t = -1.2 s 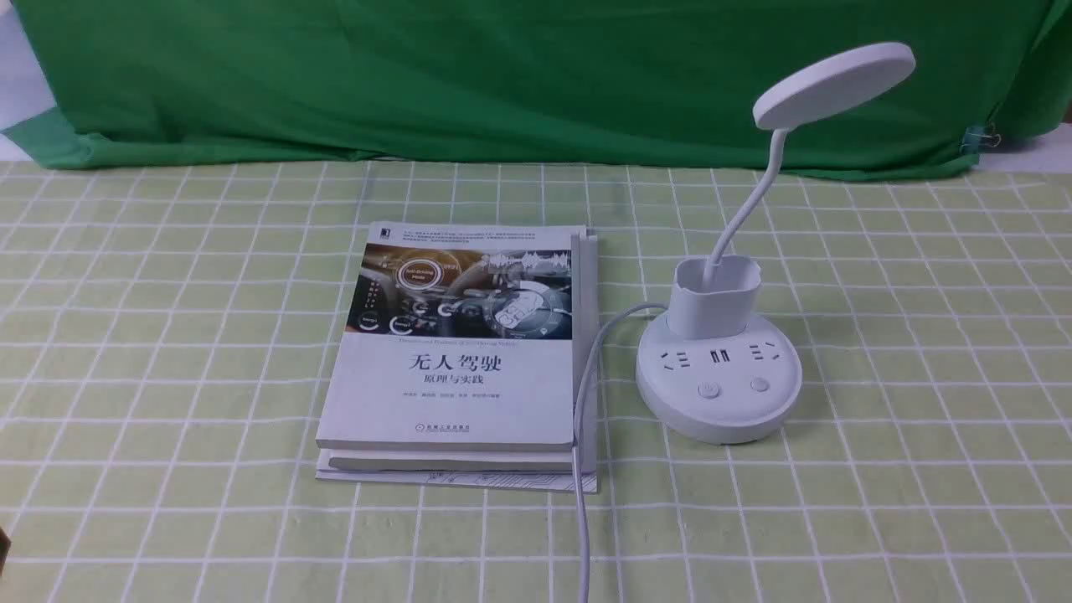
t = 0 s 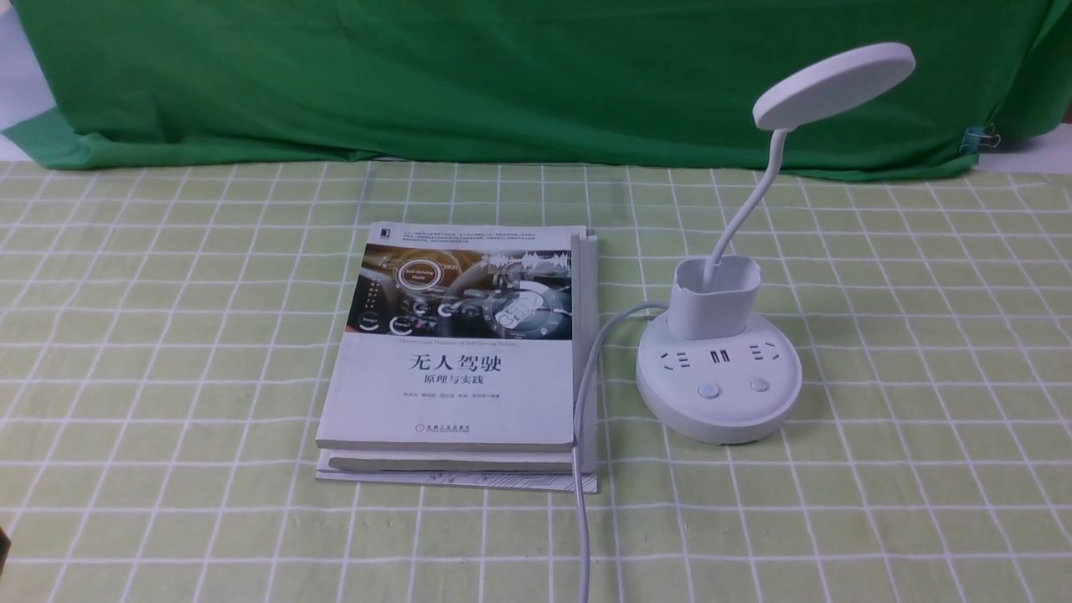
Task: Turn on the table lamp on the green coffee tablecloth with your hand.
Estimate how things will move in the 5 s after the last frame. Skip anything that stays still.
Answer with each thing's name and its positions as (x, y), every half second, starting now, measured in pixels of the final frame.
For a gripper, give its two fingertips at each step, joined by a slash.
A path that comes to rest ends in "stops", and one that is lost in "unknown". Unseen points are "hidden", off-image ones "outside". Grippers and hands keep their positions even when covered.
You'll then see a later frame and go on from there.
robot's right gripper: outside outside outside outside (1020, 475)/(1024, 475) (794, 389)/(797, 388) (761, 359)/(764, 358) (752, 369)/(755, 368) (751, 358)/(754, 357) (755, 358)/(758, 357) (753, 370)/(757, 369)

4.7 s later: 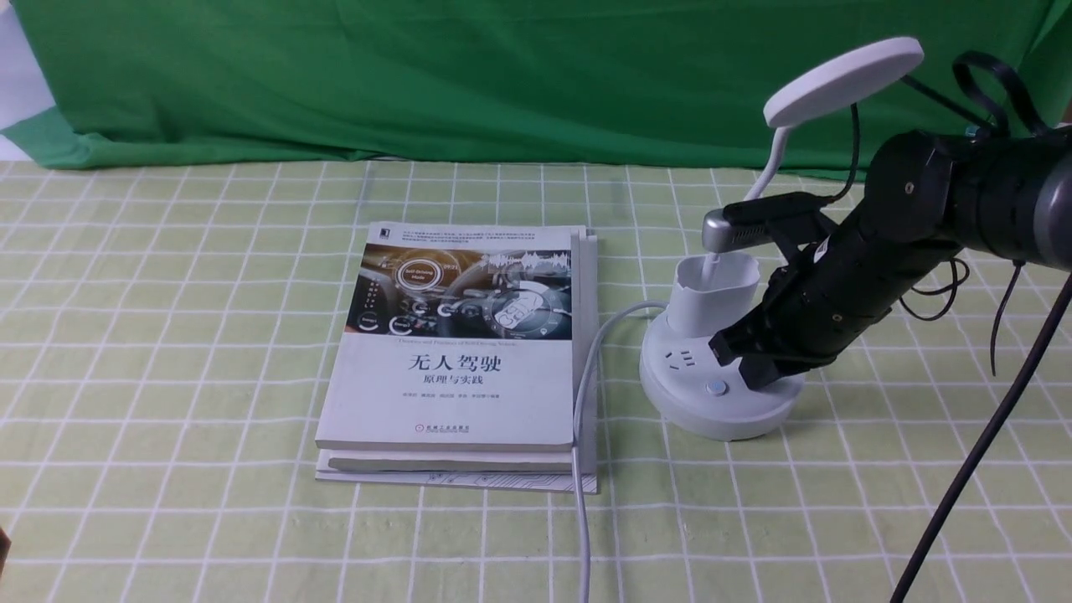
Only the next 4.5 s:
robot's right gripper: (752, 379)/(755, 378) (760, 365)/(763, 364) (822, 410)/(825, 408) (969, 470)/(975, 469) outside outside outside outside stops

